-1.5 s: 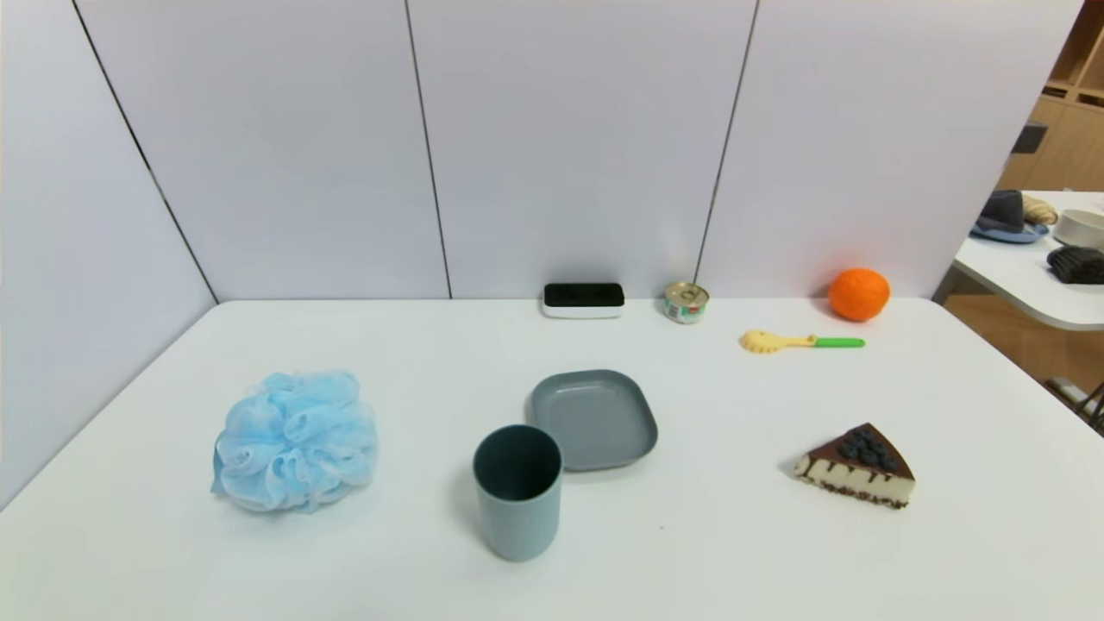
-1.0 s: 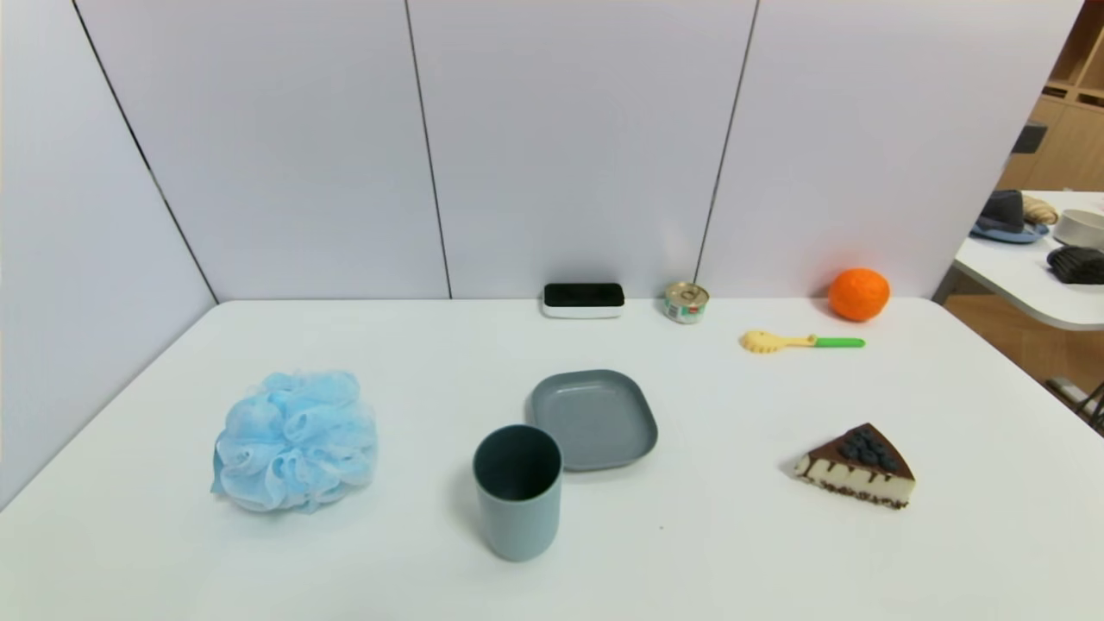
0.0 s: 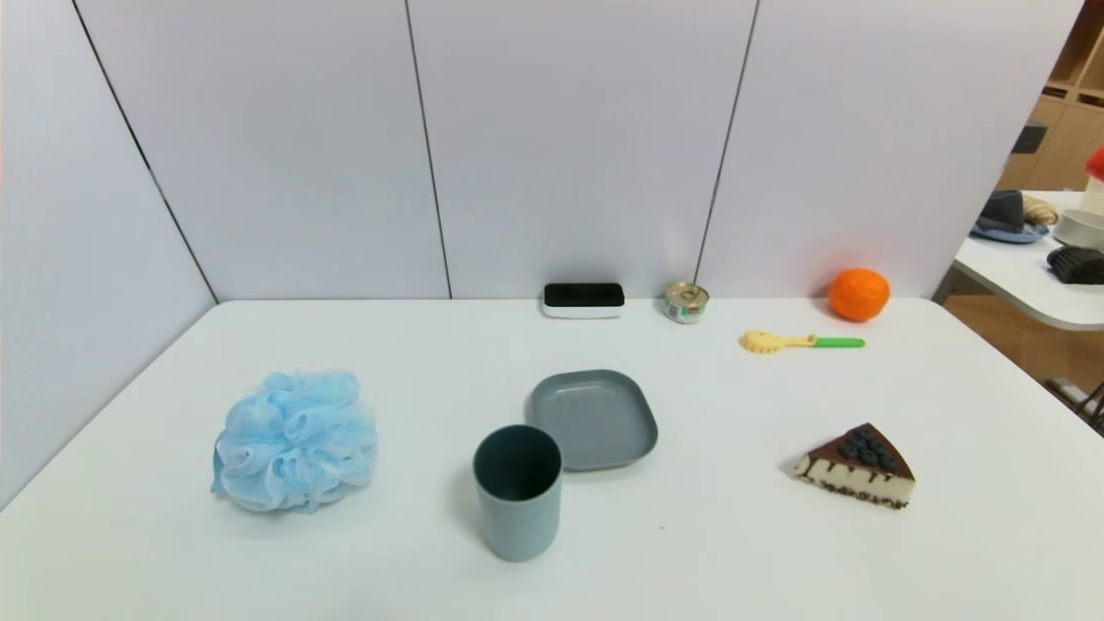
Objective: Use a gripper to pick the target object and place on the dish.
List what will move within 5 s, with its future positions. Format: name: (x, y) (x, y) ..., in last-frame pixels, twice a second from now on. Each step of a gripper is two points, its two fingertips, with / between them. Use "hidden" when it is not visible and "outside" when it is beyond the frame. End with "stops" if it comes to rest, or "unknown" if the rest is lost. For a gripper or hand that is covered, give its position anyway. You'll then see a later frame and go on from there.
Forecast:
light blue mesh bath sponge: (295, 443) (295, 443) (295, 443) (295, 443) (298, 446) (300, 448) (302, 450) (303, 452) (328, 396) (408, 319) (523, 295)
robot's left gripper: outside outside/(79, 586) (83, 342)/(182, 399) (248, 344)/(304, 399) (283, 392)/(332, 442) (301, 432)/(349, 475) (310, 440)/(343, 468) (314, 437)/(335, 456) (337, 379)/(358, 398) (417, 304)/(437, 324) (526, 281)/(545, 303)

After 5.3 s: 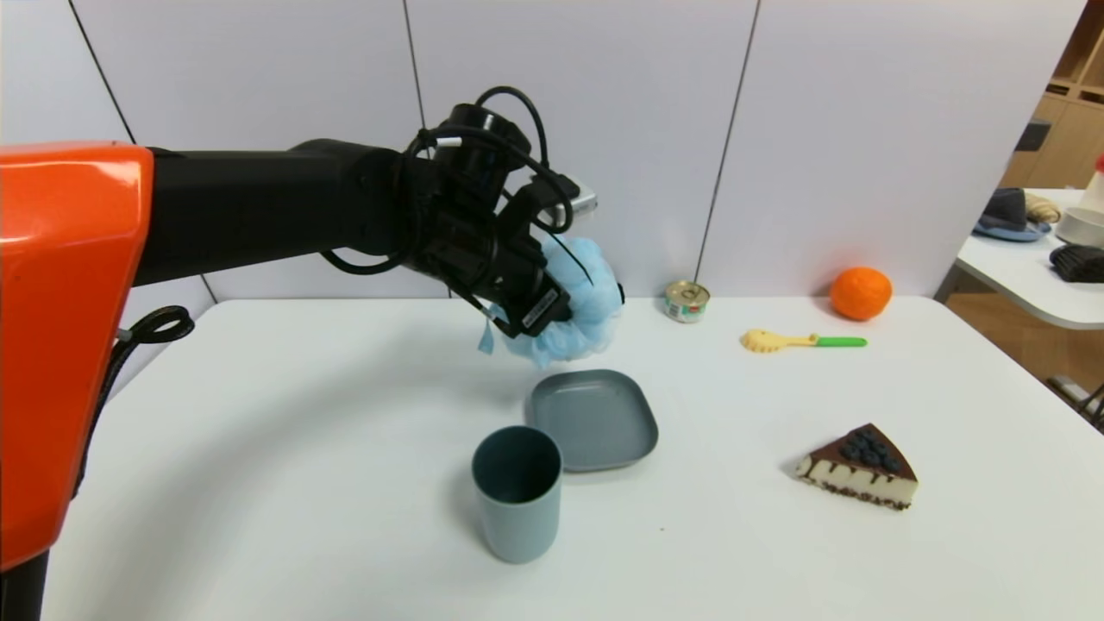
light blue mesh bath sponge: (555, 300) (589, 342) (587, 379) (587, 391) (593, 392) stops
robot's left gripper: (559, 289)/(579, 311) (599, 327)/(618, 350) (590, 370)/(608, 394) (585, 364)/(614, 402) (579, 342)/(620, 393) (548, 305)/(596, 359) (418, 289)/(470, 336) (262, 359)/(329, 396) (106, 413)/(205, 452) outside/(122, 616) outside

